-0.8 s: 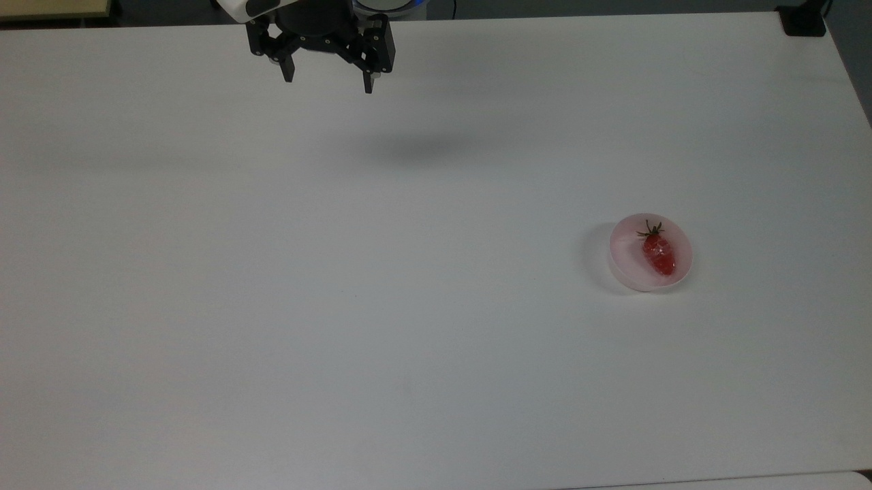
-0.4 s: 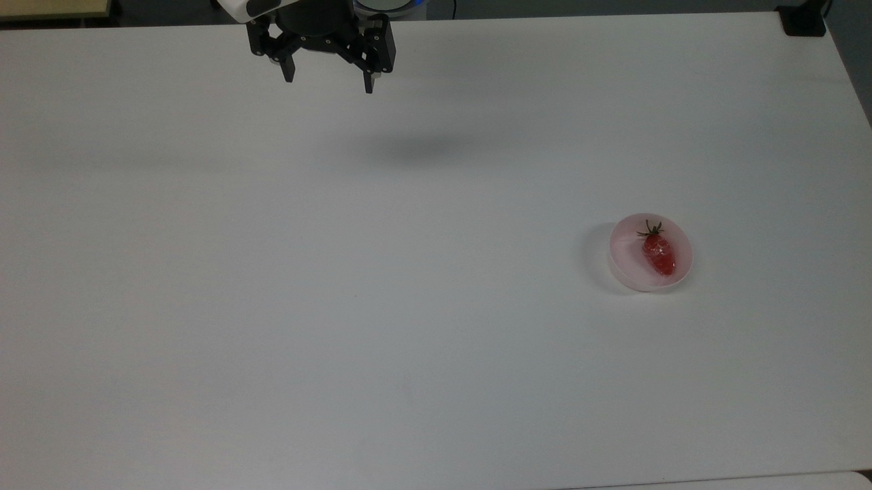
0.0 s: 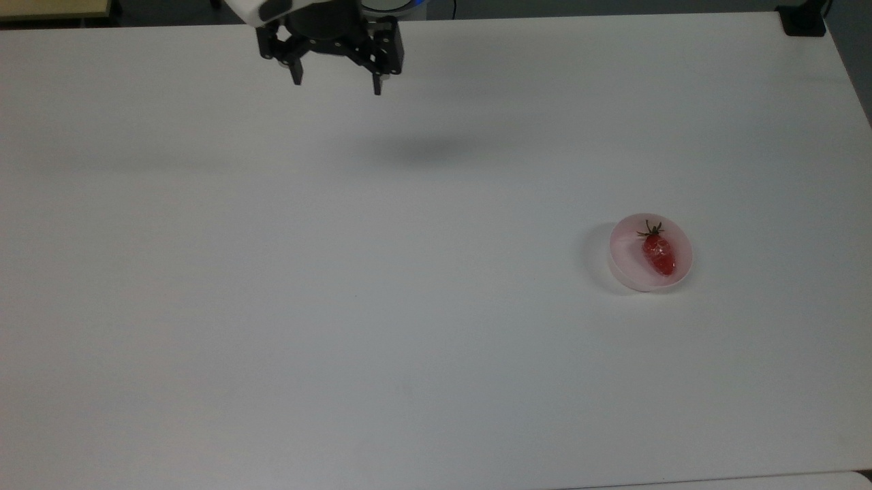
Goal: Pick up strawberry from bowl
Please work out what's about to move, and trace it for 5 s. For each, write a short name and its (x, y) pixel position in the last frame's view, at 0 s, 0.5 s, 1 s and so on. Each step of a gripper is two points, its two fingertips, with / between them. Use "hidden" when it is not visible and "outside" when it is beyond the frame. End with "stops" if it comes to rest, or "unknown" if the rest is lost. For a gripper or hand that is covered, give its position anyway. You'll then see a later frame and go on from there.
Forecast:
gripper: (307, 82)/(378, 91) (438, 144)/(509, 146) (571, 204)/(637, 207) (625, 234)/(683, 237) (627, 243)/(675, 246) (628, 249)/(666, 251) (631, 248)/(668, 248) (635, 250)/(663, 249) (639, 251)/(657, 250) (643, 252)/(661, 251) (628, 248)/(660, 247)

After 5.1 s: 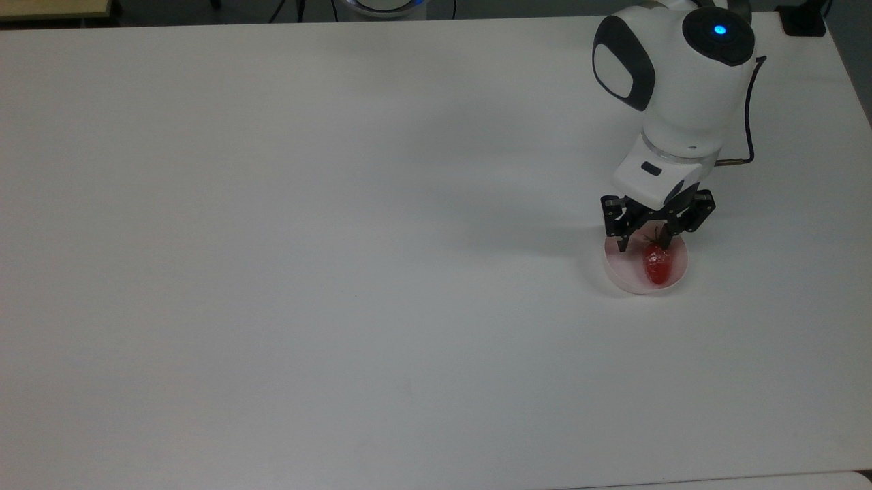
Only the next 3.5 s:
red strawberry: (657, 260) (657, 260) (651, 263) (658, 257) (572, 230) (429, 217) (394, 219) (390, 218)
gripper: (625, 248)/(662, 246) (618, 255)/(677, 254) (632, 261)/(661, 260) (638, 262)/(664, 260) (570, 217)/(597, 214) (412, 212)/(437, 213) (374, 213)/(415, 215) (295, 99)/(363, 108)

